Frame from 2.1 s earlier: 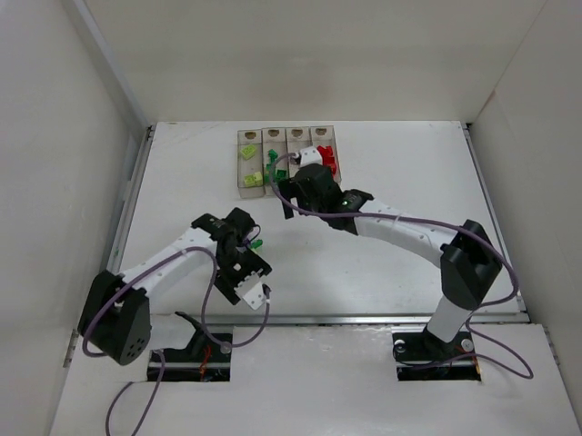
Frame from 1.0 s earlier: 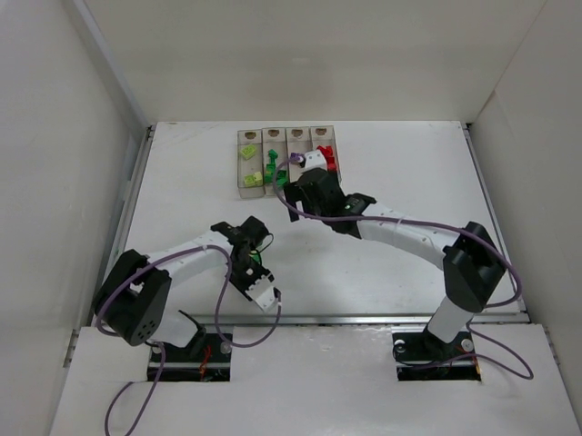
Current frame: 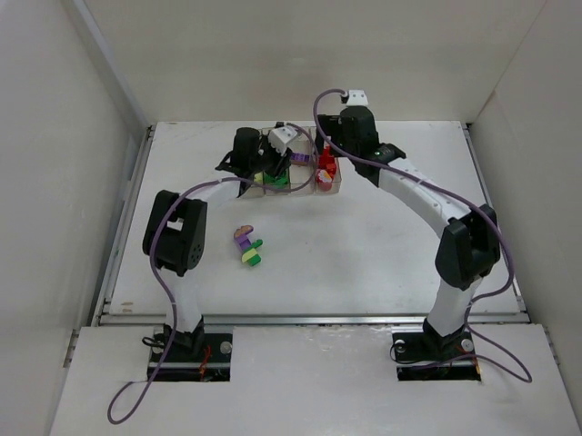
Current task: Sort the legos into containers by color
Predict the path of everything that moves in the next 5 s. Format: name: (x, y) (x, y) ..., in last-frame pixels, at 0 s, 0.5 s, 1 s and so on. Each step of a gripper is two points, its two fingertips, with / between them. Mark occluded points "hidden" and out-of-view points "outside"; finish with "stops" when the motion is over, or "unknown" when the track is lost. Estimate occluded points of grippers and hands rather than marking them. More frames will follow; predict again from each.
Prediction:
purple lego with orange pattern: (243, 234) (243, 234) hidden hidden hidden hidden (255, 194) (255, 193) (259, 188) (268, 170) (287, 159)
rounded purple lego with blue pattern: (246, 244) (246, 244) hidden hidden hidden hidden hidden hidden hidden (278, 204) hidden
lime curved lego: (249, 255) (249, 255) hidden (250, 256) (255, 258) (262, 246) (268, 223) (268, 222) hidden (286, 220) (321, 218)
small green lego: (255, 261) (255, 261) (255, 261) (256, 261) (261, 262) (264, 263) hidden hidden hidden (291, 224) (324, 223)
left gripper: (276, 179)/(286, 173) (261, 177)/(275, 173) (212, 178)/(227, 175) (183, 177)/(197, 175) (187, 180)/(203, 177) (210, 186)/(214, 171) (246, 192)/(230, 157) (251, 189)/(242, 161) (256, 188)/(251, 176) (264, 175)/(262, 165) (284, 164)/(283, 155)
right gripper: (318, 150)/(334, 154) (301, 173)/(317, 176) (253, 219)/(273, 237) (223, 239)/(244, 266) (231, 236)/(251, 261) (244, 225)/(262, 248) (257, 208)/(274, 230) (257, 206)/(275, 228) (259, 202)/(276, 223) (276, 205)/(290, 220) (313, 207)/(324, 215)

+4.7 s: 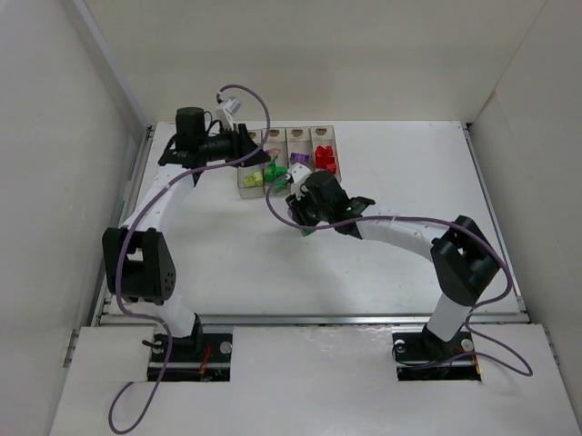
purple lego with orange pattern: (270, 157) (298, 161) (302, 173) (302, 173) hidden hidden hidden (302, 173) (302, 173) (302, 173) hidden
rounded purple lego with blue pattern: (295, 214) hidden hidden (343, 147) (325, 158) (320, 160) (317, 157) (313, 139) (301, 173) (302, 177) hidden
lime curved lego: (305, 227) (331, 212) (333, 210) (337, 166) (319, 177) hidden hidden (305, 186) (272, 186) (265, 183) (265, 182)
small green lego: (308, 232) (335, 218) (336, 215) (342, 172) (323, 182) (321, 185) (319, 183) (309, 183) (269, 191) (262, 189) (263, 190)
left gripper: (267, 163)/(266, 154) (296, 164)/(294, 154) (307, 159)/(291, 127) (297, 166)/(287, 150) (320, 189)/(308, 162) (323, 184)/(314, 169) (322, 182)/(315, 171) (302, 191)/(300, 180) (269, 193)/(267, 181) (263, 190)/(260, 179) (265, 190)/(261, 179)
right gripper: (292, 214)/(305, 226) (327, 202)/(337, 208) (328, 200)/(338, 205) (339, 152)/(350, 164) (322, 164)/(332, 175) (316, 163)/(327, 174) (314, 161)/(325, 173) (310, 142)/(320, 152) (294, 165)/(307, 168) (295, 172)/(309, 181) (284, 186)/(301, 203)

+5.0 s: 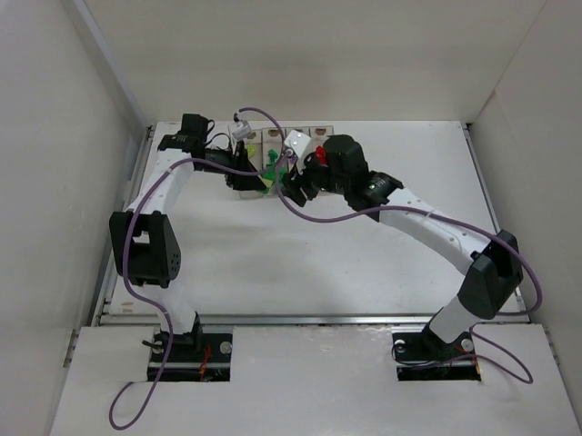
long green lego: (268, 175) (275, 176) (271, 162) (275, 155) stops
lime curved lego: (266, 183) (271, 187) (264, 194) (255, 187) (254, 181) (262, 184) (276, 191) stops
small green lego: (264, 190) (269, 194) (262, 203) (253, 197) (251, 189) (260, 193) (275, 200) (275, 200) (273, 199) (273, 199) (273, 194)
left gripper: (266, 190)/(262, 179) (269, 193)/(265, 182) (265, 203)/(260, 192) (256, 198)/(251, 186) (254, 190)/(250, 180) (263, 194)/(259, 183) (278, 202)/(273, 190) (277, 203)/(272, 190) (273, 212)/(270, 179) (273, 213)/(270, 179) (266, 205)/(265, 174)
right gripper: (283, 187)/(300, 204) (274, 180)/(285, 191) (269, 164)/(279, 174) (273, 157)/(282, 166) (266, 155)/(286, 162) (291, 179)/(299, 159) (282, 206)/(286, 182) (279, 202)/(284, 186) (279, 201)/(284, 185) (279, 201)/(284, 185) (280, 196)/(285, 180)

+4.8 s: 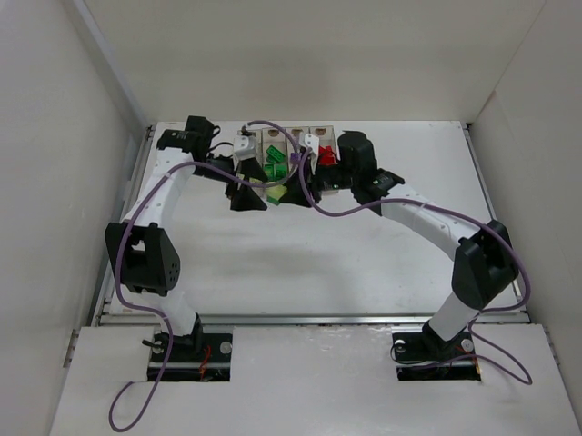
lime curved lego: (276, 192) (277, 177) (273, 169) (267, 169) (280, 152) (299, 135) hidden hidden hidden (250, 167) (250, 167)
small green lego: (273, 199) (272, 185) (268, 178) (263, 179) (262, 187) (269, 184) (274, 175) (272, 179) stops
left gripper: (266, 208)/(266, 178) (266, 200)/(264, 168) (267, 191)/(261, 164) (267, 185)/(260, 168) (265, 195)/(260, 179) (269, 190)/(269, 177) (254, 166)/(260, 157) (214, 144)/(226, 139) (189, 136)/(205, 133) (189, 139)/(205, 136) (103, 157)/(159, 146)
right gripper: (280, 201)/(285, 185) (280, 187)/(286, 171) (276, 179)/(283, 163) (271, 179)/(277, 163) (281, 164)/(289, 150) (298, 148)/(308, 135) (292, 150)/(301, 138) (268, 158)/(276, 148) (253, 161)/(263, 155) (255, 142)/(278, 151) (418, 143)/(474, 160)

